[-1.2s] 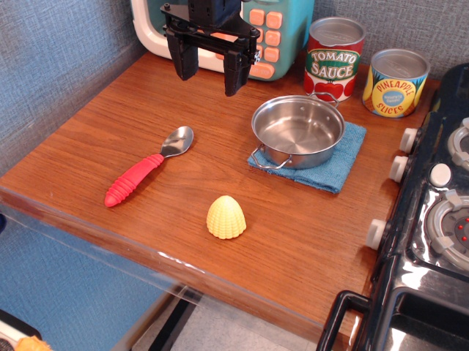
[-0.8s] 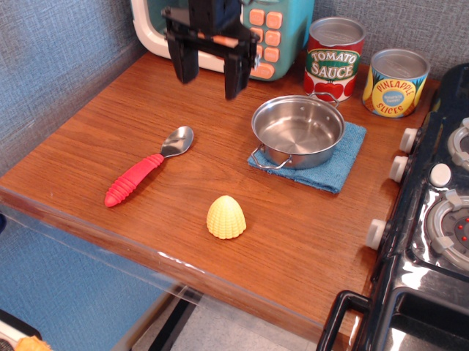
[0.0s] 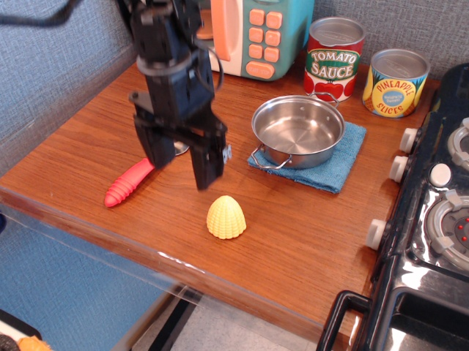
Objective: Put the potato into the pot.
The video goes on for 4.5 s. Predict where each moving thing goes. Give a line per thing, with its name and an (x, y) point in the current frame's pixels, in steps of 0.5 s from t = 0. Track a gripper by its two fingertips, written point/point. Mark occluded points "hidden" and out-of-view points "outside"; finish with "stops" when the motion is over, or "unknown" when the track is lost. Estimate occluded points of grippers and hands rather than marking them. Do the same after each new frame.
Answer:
yellow toy corn: (226, 219) (226, 219) (227, 220) (230, 214) (243, 179) (288, 117) (314, 122) (310, 132) (308, 137) (308, 137)
black robot gripper: (160, 167)/(204, 189) (185, 196)/(229, 221) (204, 221)/(248, 247) (210, 221)/(243, 241) (224, 185)/(259, 205) (268, 127)/(304, 142) (293, 130)/(327, 145) (275, 116)/(317, 133) (241, 115)/(287, 135) (184, 135)/(227, 155)

